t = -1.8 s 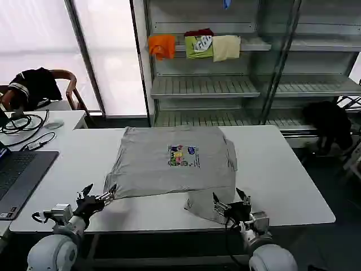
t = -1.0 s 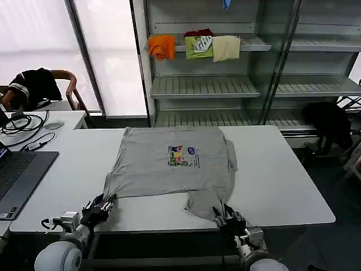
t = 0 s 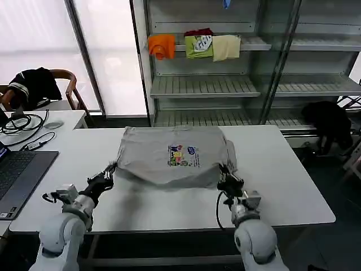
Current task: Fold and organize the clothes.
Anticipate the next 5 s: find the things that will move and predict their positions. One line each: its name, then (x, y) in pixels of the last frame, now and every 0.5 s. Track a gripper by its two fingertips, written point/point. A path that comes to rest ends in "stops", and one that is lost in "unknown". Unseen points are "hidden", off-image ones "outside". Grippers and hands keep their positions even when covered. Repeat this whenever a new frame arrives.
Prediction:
gray polo shirt: (175, 156) (174, 148) (174, 148) (174, 148) (174, 148) (174, 149) (174, 150) (174, 152) (173, 164) (172, 176) (171, 186)
robot's left gripper: (115, 161)/(115, 161) (113, 150)/(113, 150) (108, 148)/(124, 146) (109, 150)/(126, 148) (109, 160)/(126, 160) (116, 167)/(116, 167) (117, 167)/(117, 167) (113, 169)/(113, 169) (100, 193)/(100, 193) (94, 208)/(94, 208) (82, 213)/(104, 207)
robot's right gripper: (219, 159)/(219, 159) (214, 134)/(214, 134) (201, 128)/(218, 127) (204, 129)/(220, 128) (217, 150)/(234, 147) (228, 164)/(228, 164) (227, 165)/(227, 165) (229, 168)/(229, 168) (230, 195)/(230, 195) (231, 211)/(232, 211) (221, 214)/(242, 209)

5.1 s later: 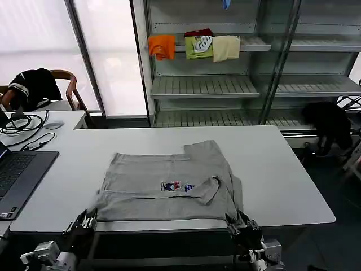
robot's left gripper: (81, 212)/(103, 207) (86, 189)/(107, 188) (98, 151)/(116, 153) (107, 143)/(123, 144) (110, 147)/(125, 148) (111, 150)/(125, 152) (119, 154)/(119, 154) (119, 150)/(119, 150) (112, 144)/(112, 144) (113, 154)/(113, 154) (112, 169)/(112, 169)
robot's right gripper: (221, 214)/(242, 209) (217, 192)/(238, 188) (206, 145)/(224, 142) (199, 134)/(215, 131) (202, 140)/(217, 137) (211, 143)/(212, 142) (210, 145)/(210, 145) (208, 140)/(208, 140) (210, 134)/(210, 134) (214, 148)/(214, 148) (218, 166)/(218, 166)

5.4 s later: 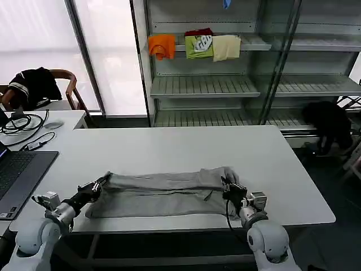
gray polo shirt: (166, 194) (167, 195) (168, 195) (169, 195) (139, 191) (110, 187) (111, 187) (121, 189) stops
robot's left gripper: (109, 176)/(109, 176) (98, 182)/(115, 185) (94, 188)/(112, 190) (108, 193)/(108, 193) (114, 191)/(114, 191) (61, 171)/(61, 171) (43, 154)/(43, 154) (120, 168)/(120, 168) (138, 175)/(156, 181) (149, 174)/(168, 180) (94, 167)/(114, 169)
robot's right gripper: (221, 175)/(221, 175) (218, 185)/(236, 181) (236, 164)/(256, 163) (242, 149)/(264, 149) (246, 144)/(267, 145) (247, 144)/(268, 145) (247, 149)/(268, 151) (253, 154)/(274, 155) (252, 156)/(272, 157) (251, 156)/(271, 158) (248, 156)/(269, 157)

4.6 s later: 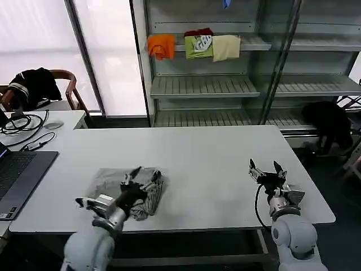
gray polo shirt: (123, 191) (123, 191) (123, 191) (124, 191) (115, 188) (97, 183) (79, 178) (94, 176) (132, 176) (161, 176) (161, 176)
robot's left gripper: (143, 169)/(163, 175) (88, 169)/(107, 171) (82, 181)/(99, 181) (98, 187)/(99, 187) (98, 184)/(98, 184) (38, 152)/(39, 153) (55, 153)/(55, 153) (136, 168)/(136, 168) (181, 163)/(198, 169) (168, 153)/(187, 158) (122, 156)/(142, 157)
robot's right gripper: (251, 157)/(272, 158) (247, 156)/(267, 157) (246, 156)/(266, 157) (247, 155)/(268, 156) (248, 154)/(269, 155) (246, 154)/(266, 155) (251, 160)/(271, 161) (258, 163)/(278, 164) (253, 161)/(273, 162) (214, 163)/(231, 165) (191, 175)/(191, 175)

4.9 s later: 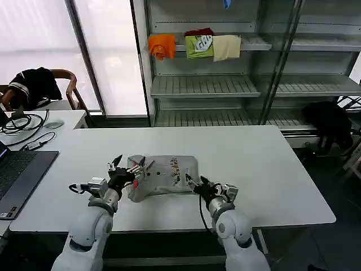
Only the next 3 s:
gray polo shirt: (161, 176) (161, 176) (175, 180) stops
robot's left gripper: (127, 155)/(147, 157) (110, 160)/(130, 160) (107, 167)/(126, 166) (106, 168)/(126, 166) (110, 166)/(129, 165) (108, 164)/(128, 164) unknown
robot's right gripper: (194, 173)/(195, 173) (187, 178)/(187, 178) (195, 176)/(212, 178) (218, 173)/(238, 170) (238, 168)/(258, 162) (250, 163)/(271, 158) unknown

